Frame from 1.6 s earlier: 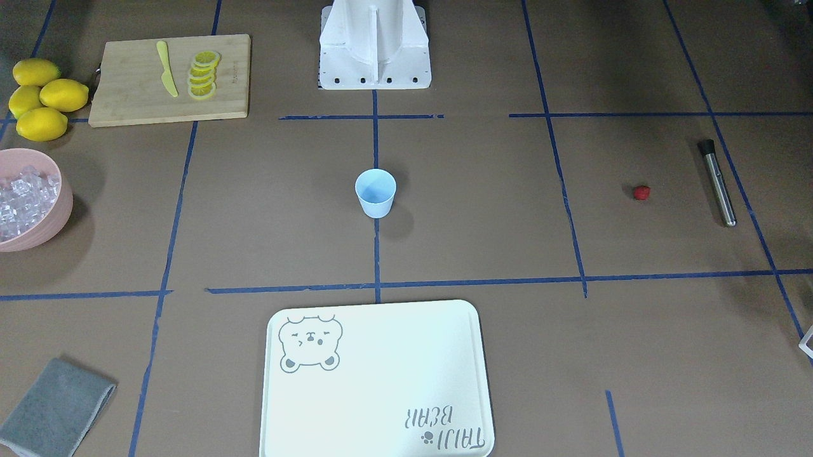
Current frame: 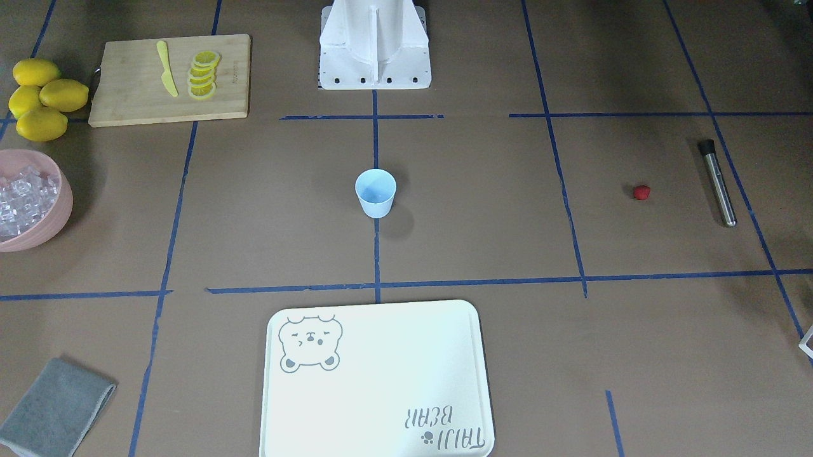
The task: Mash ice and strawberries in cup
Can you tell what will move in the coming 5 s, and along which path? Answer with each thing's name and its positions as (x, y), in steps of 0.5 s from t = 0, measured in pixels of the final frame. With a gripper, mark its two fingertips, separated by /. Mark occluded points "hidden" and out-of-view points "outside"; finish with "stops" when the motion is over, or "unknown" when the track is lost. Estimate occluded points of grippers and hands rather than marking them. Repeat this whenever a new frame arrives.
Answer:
robot's right gripper: outside outside outside (2, 186)/outside (8, 187)/outside (5, 187)/outside (4, 189)/outside (5, 191)/outside outside outside outside

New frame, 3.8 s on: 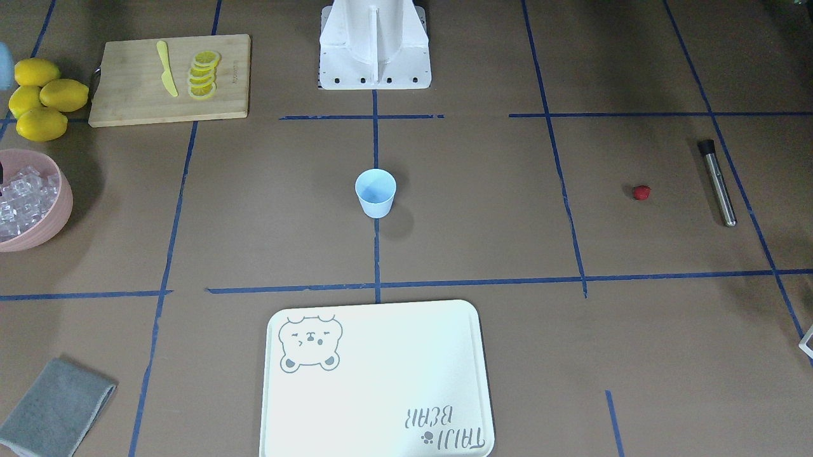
clear ice cube: hidden hidden hidden hidden (156, 179) (228, 183) (300, 187) (371, 191) (375, 192) hidden hidden
robot's right gripper: (3, 191)/outside outside outside (14, 172)/outside (173, 173)/(159, 175) (317, 174)/(305, 175) (380, 185)/(369, 185) (384, 186)/(373, 187) (384, 184)/(373, 184) (385, 183)/(372, 183) (400, 180)/(357, 180)

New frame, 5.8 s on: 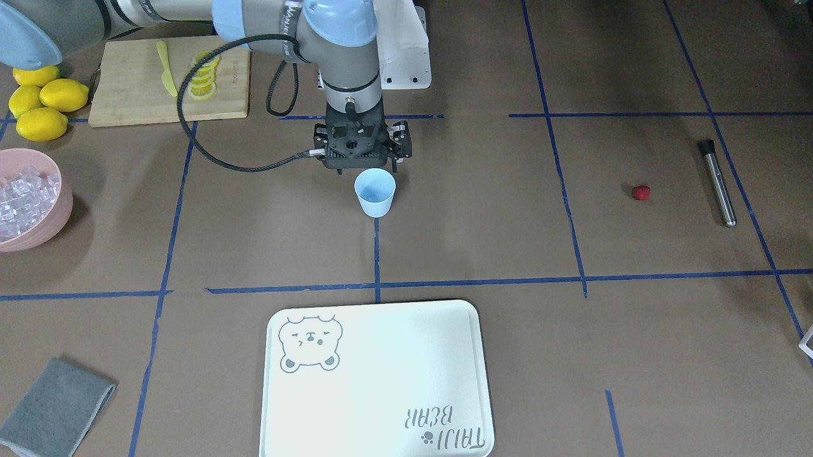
robot's right gripper: (391, 170)/(342, 172) (295, 138)/(241, 142) (164, 122)/(106, 130) (73, 127)/(15, 138) (39, 148)/outside (28, 163)/outside (27, 181)/outside (34, 181)/outside (41, 181)/(7, 190) (42, 181)/(9, 189) (35, 183)/(17, 188)

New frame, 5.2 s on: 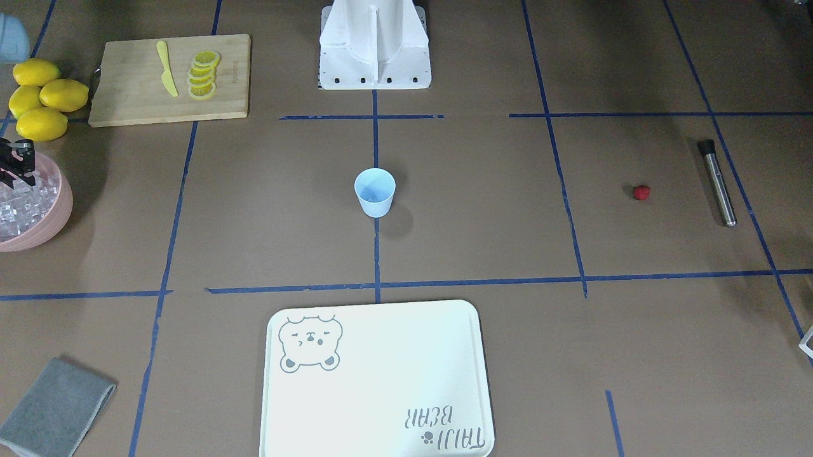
clear ice cube: (22, 187) (60, 182) (98, 178) (227, 170) (345, 168) (373, 178) (373, 186) (372, 193) stops
robot's right gripper: (32, 183)/(19, 186) (24, 167)/(11, 171) (81, 172)/(66, 175) (255, 163)/(242, 164) (363, 165)/(352, 165) (382, 176)/(371, 176) (383, 179)/(372, 179) (389, 179)/(365, 178) (395, 178)/(361, 177) (403, 173)/(356, 173) (372, 164)/(321, 165)

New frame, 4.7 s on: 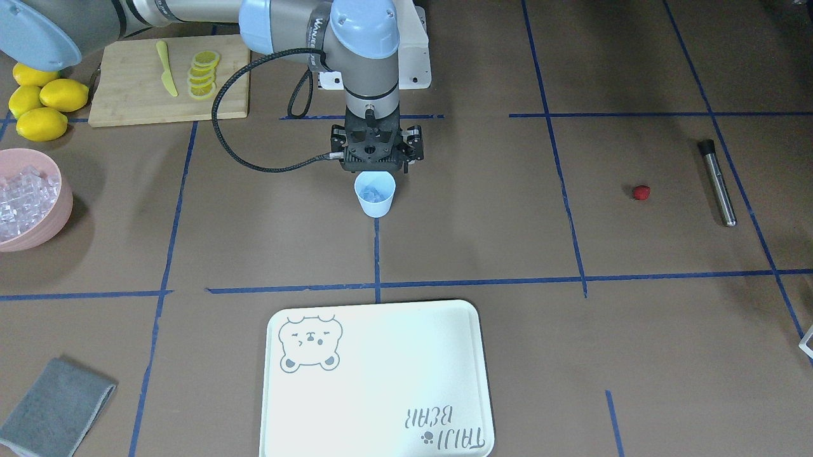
robot's right gripper: (403, 172)/(355, 171) (336, 158)/(283, 161) (177, 151)/(117, 158) (67, 159)/(5, 169) (24, 185)/outside (13, 203)/outside (20, 209)/outside (24, 212)/outside (21, 213)/outside stops

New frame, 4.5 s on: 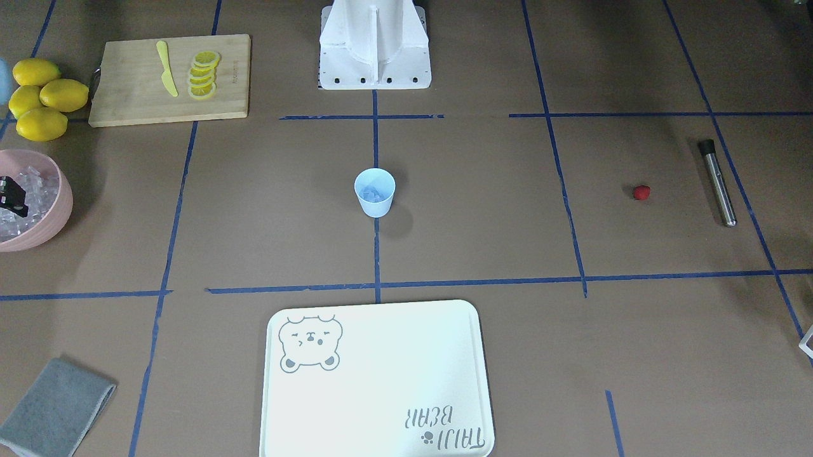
clear ice cube: hidden hidden hidden hidden hidden (218, 177) (314, 173) (366, 175) (375, 183) (376, 193) (376, 193)
robot's right gripper: (25, 213)/outside (24, 214)/outside (10, 217)/outside (1, 200)/outside (62, 192)/(48, 194) (244, 178)/(231, 179) (352, 174)/(341, 174) (375, 178)/(364, 177) (381, 182)/(370, 181) (387, 182)/(364, 180) (398, 180)/(354, 177)

